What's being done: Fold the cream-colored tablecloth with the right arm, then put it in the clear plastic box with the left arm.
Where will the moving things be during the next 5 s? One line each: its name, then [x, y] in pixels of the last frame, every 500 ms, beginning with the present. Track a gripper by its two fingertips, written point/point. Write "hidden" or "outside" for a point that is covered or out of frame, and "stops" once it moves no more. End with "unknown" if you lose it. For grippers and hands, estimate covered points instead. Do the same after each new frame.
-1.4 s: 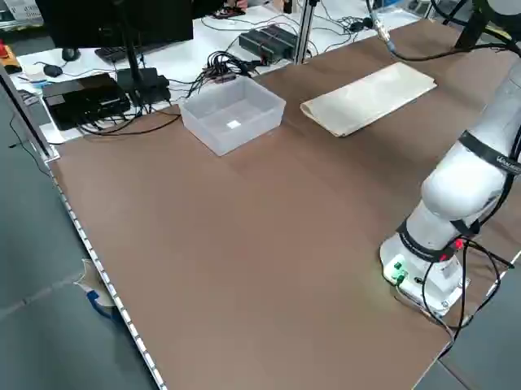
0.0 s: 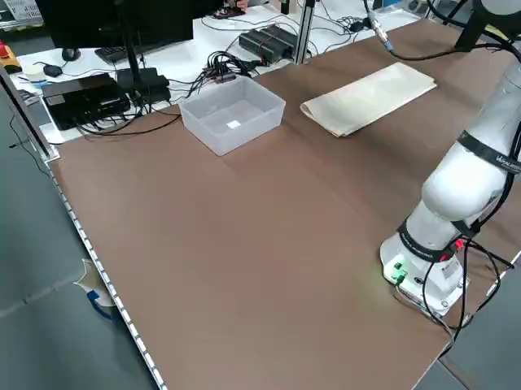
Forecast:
right gripper: [430, 18]/[438, 19] [430, 22]/[438, 23] [429, 26]/[438, 27] [428, 32]/[437, 33] [421, 44]/[431, 46] [415, 55]/[425, 58] [410, 65]/[421, 67] [409, 69]/[422, 69] [407, 74]/[422, 71] stops

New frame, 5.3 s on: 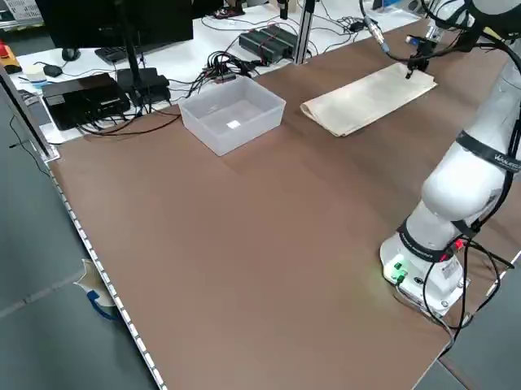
cream-colored tablecloth: [368, 98] [369, 98] [369, 97] [370, 96] [372, 94] [374, 92] [377, 89] [379, 86] [381, 83] [383, 80] [383, 80]
right gripper: [407, 78]/[418, 71] [407, 75]/[416, 69] [408, 71]/[414, 67] [409, 66]/[414, 62] [412, 60]/[416, 56] [414, 54]/[418, 50] [415, 46]/[419, 41] [415, 38]/[419, 33] [417, 32]/[421, 28] [418, 26]/[423, 22] [418, 26]/[423, 22]

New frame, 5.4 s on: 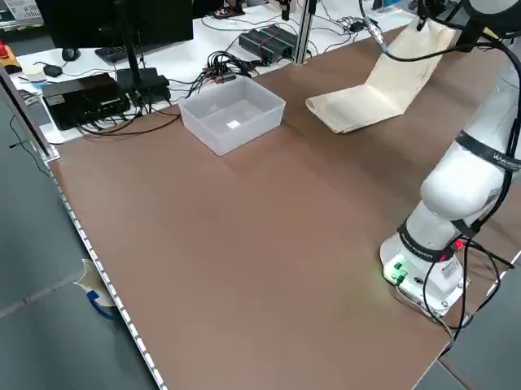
cream-colored tablecloth: [383, 80] [381, 83] [379, 85] [376, 87] [374, 88] [371, 90] [368, 91] [366, 93] [364, 94] [363, 96] [361, 97]
right gripper: [418, 30]/[422, 26] [412, 35]/[417, 31] [407, 40]/[412, 36] [401, 46]/[406, 41] [397, 48]/[402, 44] [393, 50]/[398, 46] [388, 52]/[393, 48] [385, 54]/[391, 50] [383, 56]/[389, 52] [381, 58]/[387, 54] [378, 61]/[383, 57]

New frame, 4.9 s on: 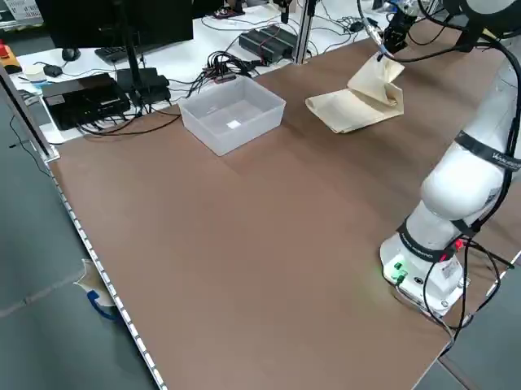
cream-colored tablecloth: [361, 97] [361, 97] [361, 97] [361, 97] [360, 97] [358, 97] [357, 97] [356, 103] [354, 108] stops
left gripper: [285, 23]/[312, 16] [284, 22]/[310, 15] [282, 21]/[309, 14] [281, 20]/[308, 13] [281, 20]/[308, 13] [281, 20]/[308, 13] [280, 21]/[307, 14] [280, 22]/[307, 15] [283, 28]/[309, 21] [302, 52]/[326, 44] [308, 80]/[329, 69]
right gripper: [378, 61]/[383, 57] [377, 63]/[383, 58] [377, 65]/[383, 60] [377, 67]/[383, 62] [373, 65]/[379, 61] [369, 64]/[375, 60] [368, 64]/[374, 60] [367, 63]/[373, 61] [367, 58]/[374, 60] [368, 44]/[387, 47] outside

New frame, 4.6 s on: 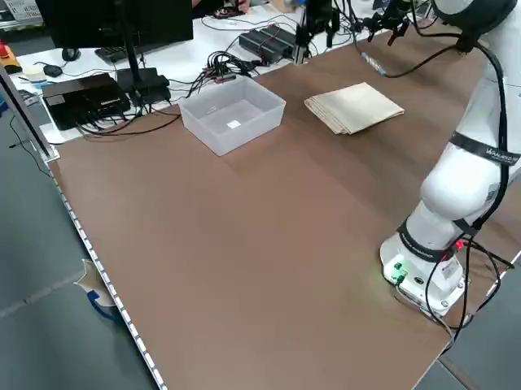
left gripper: [306, 57]/[329, 49] [308, 85]/[329, 74] [311, 109]/[329, 95] [314, 113]/[331, 99] [316, 117]/[332, 103] [320, 118]/[331, 108] [322, 114]/[327, 110] [320, 104]/[324, 102] [320, 98]/[324, 95] [332, 94]/[337, 91] [348, 89]/[352, 86]

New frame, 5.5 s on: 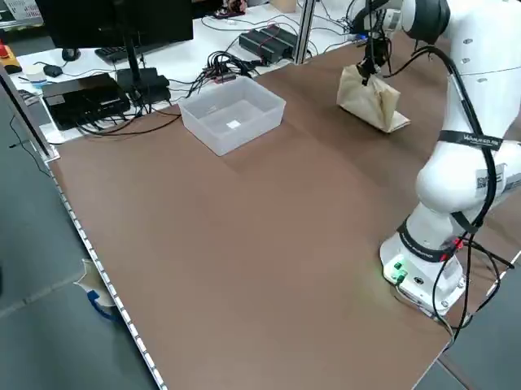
cream-colored tablecloth: [371, 100] [376, 99] [381, 98] [385, 97] stops
left gripper: [364, 85]/[368, 82] [371, 83]/[375, 81] [378, 82]/[382, 79] [384, 81]/[389, 78] [383, 84]/[392, 78] [371, 82]/[384, 73] [359, 81]/[376, 68] [355, 91]/[372, 77] [351, 100]/[367, 85] [348, 109]/[365, 93] [353, 113]/[369, 97]

